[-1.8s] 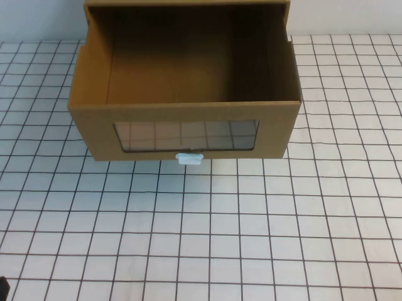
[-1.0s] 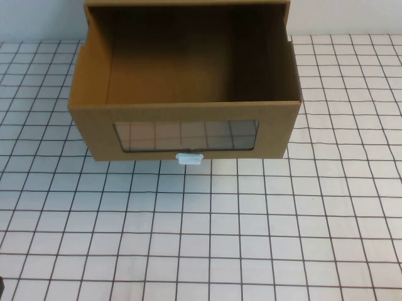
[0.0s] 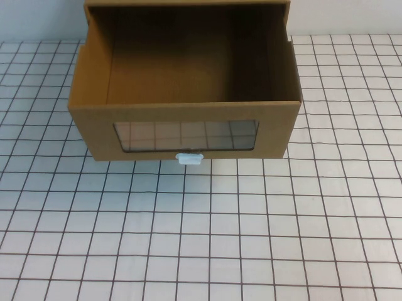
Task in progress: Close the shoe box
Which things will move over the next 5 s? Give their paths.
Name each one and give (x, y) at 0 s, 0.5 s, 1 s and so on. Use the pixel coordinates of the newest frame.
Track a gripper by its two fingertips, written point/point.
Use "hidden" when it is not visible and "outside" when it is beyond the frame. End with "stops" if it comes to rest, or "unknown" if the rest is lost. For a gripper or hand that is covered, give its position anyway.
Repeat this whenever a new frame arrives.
robot's left gripper: outside outside outside outside outside outside outside outside outside (140, 4)/(140, 4) (141, 4)/(141, 4)
robot's right gripper: outside outside outside outside outside outside outside (270, 123)/(270, 123) (186, 224)/(186, 224) (182, 208)/(182, 208) (193, 151)/(193, 151)

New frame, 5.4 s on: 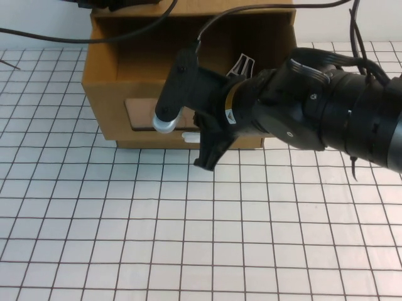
brown cardboard shoe box drawer with window: (190, 78) (189, 76) (189, 75) (188, 74) (188, 72) (187, 69) (190, 66) (193, 56) (192, 51) (190, 47) (191, 43)
robot's left gripper: (143, 5)/(143, 5) (141, 4)/(141, 4) (141, 3)/(141, 3) (142, 4)/(142, 4) (142, 5)/(142, 5) (142, 5)/(142, 5) (141, 6)/(141, 6) (142, 6)/(142, 6) (142, 6)/(142, 6) outside outside
robot's right gripper: (203, 118)/(203, 118) (192, 100)/(192, 100) (191, 91)/(191, 91) (162, 136)/(162, 136) (198, 164)/(198, 164) (216, 162)/(216, 162) (214, 144)/(214, 144) (213, 101)/(213, 101) (218, 81)/(218, 81) (208, 59)/(208, 59) outside

